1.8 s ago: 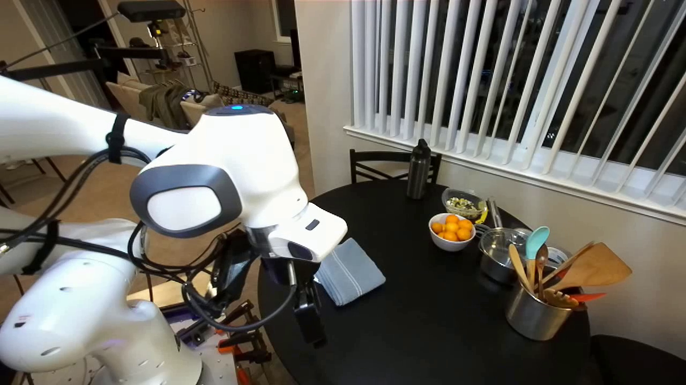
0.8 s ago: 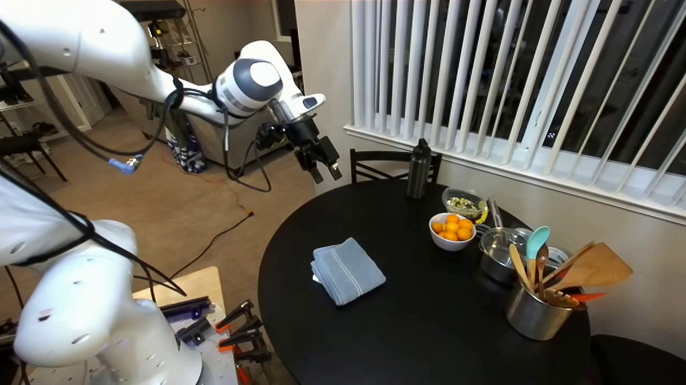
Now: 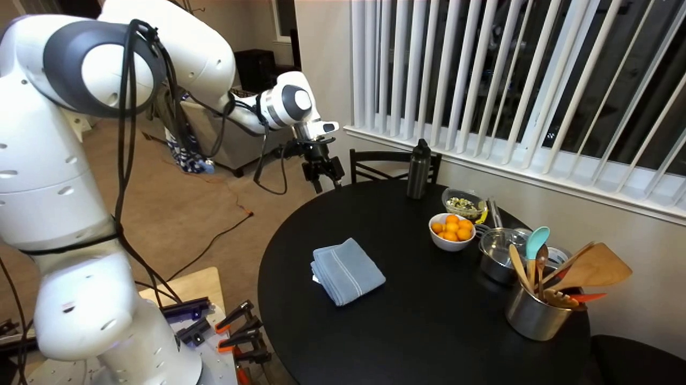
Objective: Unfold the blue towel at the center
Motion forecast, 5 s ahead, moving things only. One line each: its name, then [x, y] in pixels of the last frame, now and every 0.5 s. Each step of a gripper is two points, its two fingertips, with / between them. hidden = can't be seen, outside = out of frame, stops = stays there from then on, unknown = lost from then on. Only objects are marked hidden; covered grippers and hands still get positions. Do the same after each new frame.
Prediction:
gripper: [340, 192]/[322, 192] [340, 191]/[322, 192] [323, 203]/[309, 201] [323, 227]/[315, 224] [328, 243]/[321, 238] [332, 251]/[326, 247] [334, 253]/[328, 250] [336, 255]/[330, 253] stops

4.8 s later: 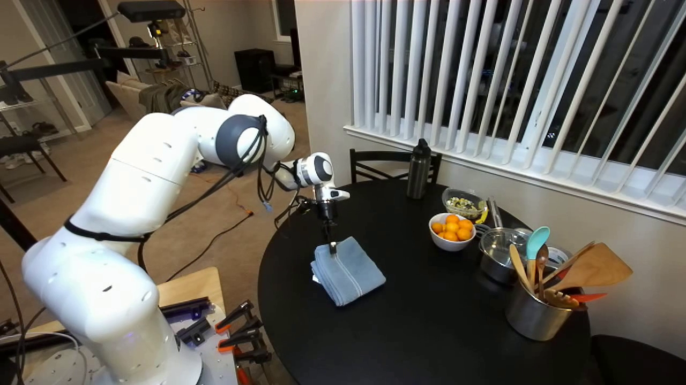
blue towel: [347, 271] [347, 271] [348, 270] [348, 270] [349, 276] [350, 281] [352, 285] [356, 290] [358, 291] [361, 299] [368, 319]
gripper: [335, 253]/[332, 254] [334, 253]/[334, 253] [337, 250]/[336, 250] [342, 252]/[341, 252] [354, 276]/[352, 275] [352, 298]/[350, 297] [356, 306]/[354, 304] [361, 312]/[358, 310] [371, 313]/[369, 312] [379, 314]/[369, 311] [385, 313]/[361, 306]

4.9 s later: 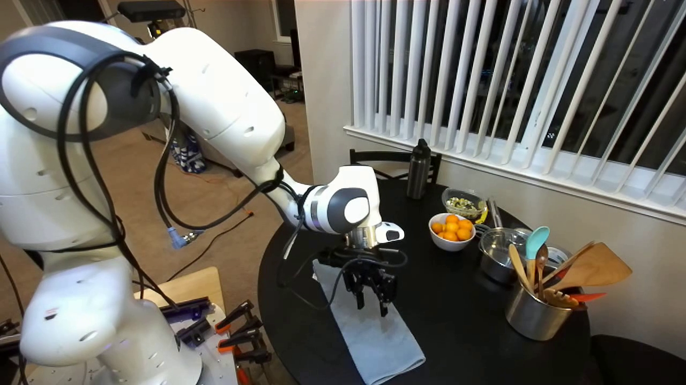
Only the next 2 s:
gripper: [384, 315]/[363, 309] [383, 299]/[354, 290] [370, 285]/[345, 274] stops

